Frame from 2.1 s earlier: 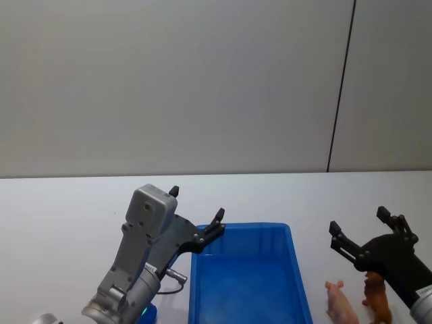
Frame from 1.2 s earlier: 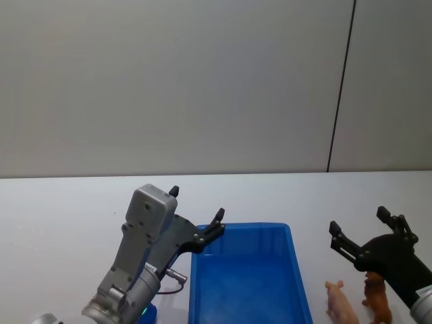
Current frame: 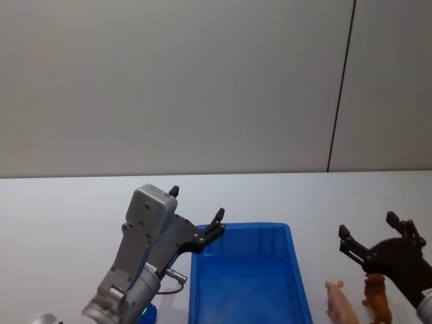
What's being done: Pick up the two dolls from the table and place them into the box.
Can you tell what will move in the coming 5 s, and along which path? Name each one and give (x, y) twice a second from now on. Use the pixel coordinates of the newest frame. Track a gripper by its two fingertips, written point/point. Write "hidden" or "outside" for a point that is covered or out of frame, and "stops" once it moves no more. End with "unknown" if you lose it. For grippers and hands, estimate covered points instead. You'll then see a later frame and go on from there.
right gripper: (342, 227)/(390, 214) (356, 236)/(404, 226) (335, 211)/(382, 202) (317, 185)/(363, 174) (312, 164)/(357, 153) (309, 154)/(355, 142) (312, 163)/(357, 151) (325, 190)/(372, 178) (339, 225)/(385, 214) (352, 261)/(400, 250) (364, 288)/(413, 278)

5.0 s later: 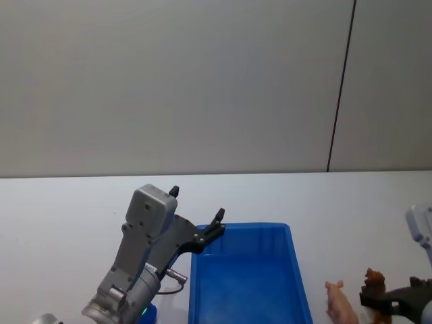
brown toy lion: (377, 300) (377, 300) (377, 300) (375, 277) (374, 248) (341, 230) (292, 241) (244, 271) (228, 281) stops
right gripper: (364, 288)/(413, 278) (361, 302)/(408, 295) (363, 313)/(394, 308) (364, 291)/(390, 288) (365, 262)/(389, 260) (332, 244)/(357, 242) (290, 243)/(313, 237) (259, 253)/(283, 238) (259, 255)/(292, 236) (280, 250)/(317, 232) (308, 266)/(348, 249)

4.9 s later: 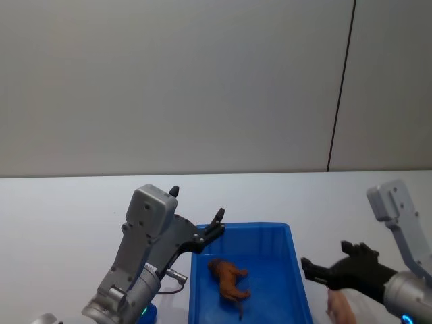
pink toy pig: (341, 306) (341, 306) (341, 306) (340, 306) (338, 305) (341, 299) (338, 268) (307, 271) (271, 285) (269, 286) (268, 287)
right gripper: (304, 261)/(344, 244) (322, 287)/(365, 271) (322, 300)/(365, 285) (320, 309)/(358, 295) (323, 313)/(349, 304) (330, 310)/(355, 302) (328, 279)/(352, 273) (301, 260)/(324, 249) (269, 244)/(290, 229) (284, 240)/(314, 226) (300, 237)/(339, 222)

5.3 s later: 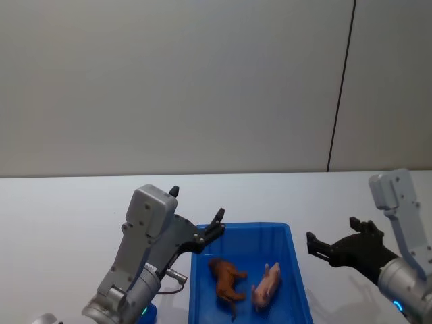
round blue toy: (142, 310) (142, 310) (142, 310) (142, 310) (142, 310) (142, 310) (142, 310) (142, 308) (144, 303) (154, 269) (190, 251)
left gripper: (176, 188)/(222, 210) (163, 194)/(209, 215) (149, 207)/(195, 226) (136, 229)/(181, 246) (122, 251)/(167, 266) (116, 269)/(157, 283) (121, 281)/(154, 292) (128, 286)/(152, 294) (137, 286)/(150, 290) (149, 253)/(159, 258) (184, 235)/(194, 240)
right gripper: (309, 234)/(353, 219) (315, 233)/(360, 219) (320, 233)/(365, 219) stops

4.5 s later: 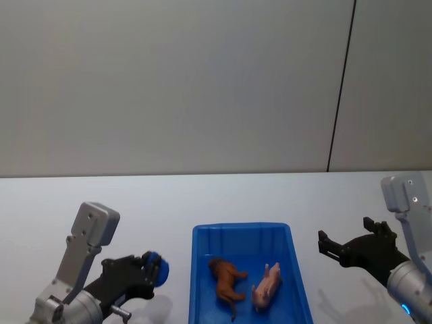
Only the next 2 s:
round blue toy: (154, 269) (190, 251) (218, 253) (220, 315) (218, 315)
left gripper: (149, 253)/(159, 258) (184, 235)/(194, 240) (215, 218)/(228, 226) (229, 207)/(255, 225) (228, 202)/(266, 229)

